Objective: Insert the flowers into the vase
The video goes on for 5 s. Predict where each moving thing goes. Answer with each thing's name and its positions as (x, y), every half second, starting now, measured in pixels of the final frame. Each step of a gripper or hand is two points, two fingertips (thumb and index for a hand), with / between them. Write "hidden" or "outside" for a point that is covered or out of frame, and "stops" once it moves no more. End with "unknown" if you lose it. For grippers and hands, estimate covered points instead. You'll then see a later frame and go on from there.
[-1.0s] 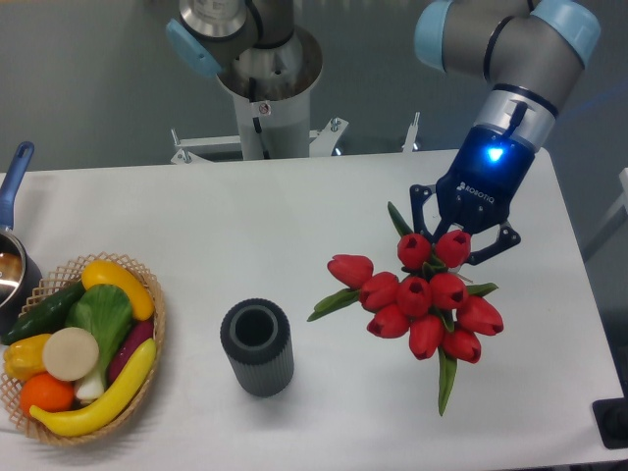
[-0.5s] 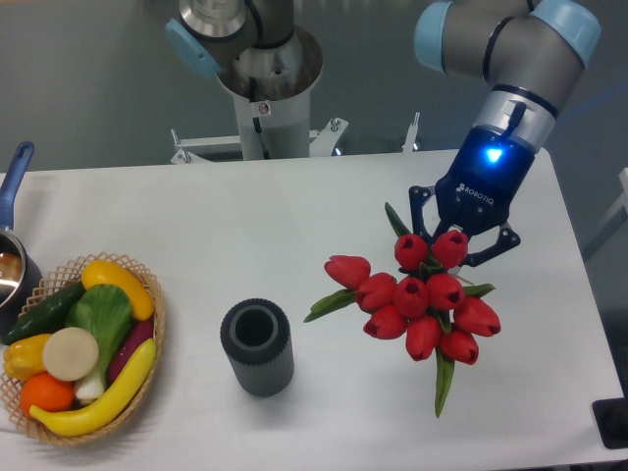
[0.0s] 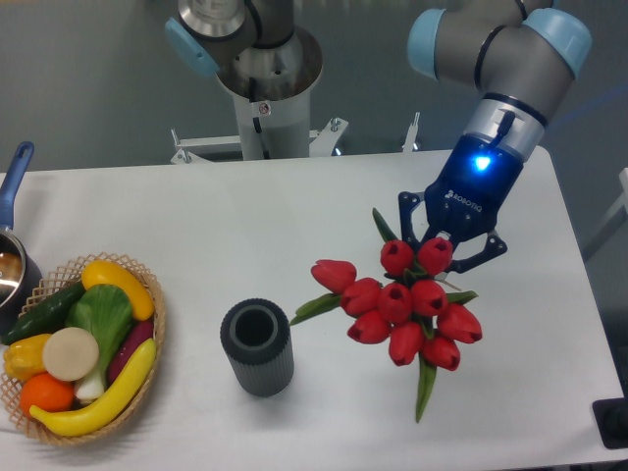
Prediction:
red tulip bouquet: (402, 305) (344, 283) (291, 227) (243, 220) (228, 249) (232, 275) (235, 301) (239, 316) (241, 326) (242, 331) (242, 334)
gripper: (422, 295)/(408, 287) (365, 295)/(352, 285) (307, 256)/(295, 245) (252, 265)/(242, 252) (247, 288)/(237, 275) (249, 309)/(240, 296) (247, 318)/(239, 305) (251, 331)/(243, 319) (255, 341)/(246, 328) (283, 353)/(246, 301) (322, 332)/(280, 287)

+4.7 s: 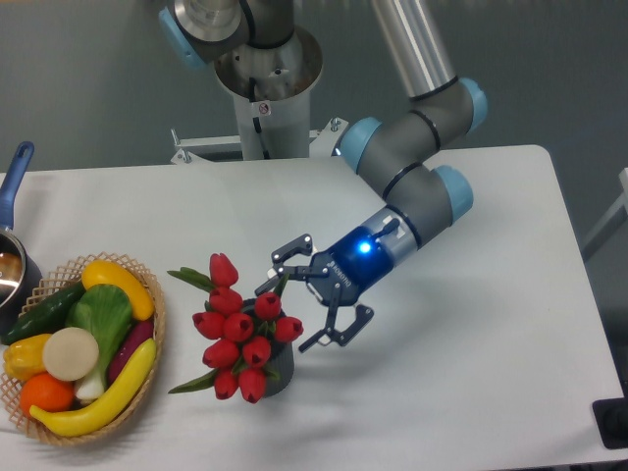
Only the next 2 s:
red tulip bouquet: (242, 334) (242, 334) (242, 334) (224, 340) (201, 348)
dark gray ribbed vase: (258, 348) (258, 348) (258, 348) (243, 352) (223, 357)
human hand: outside outside (234, 444)/(289, 411) (221, 418)/(276, 389) (205, 384)/(259, 360)
gripper: (298, 351)/(258, 299) (349, 314)/(303, 273) (465, 235)/(405, 213) (533, 182)/(466, 171) (537, 154)/(483, 133)

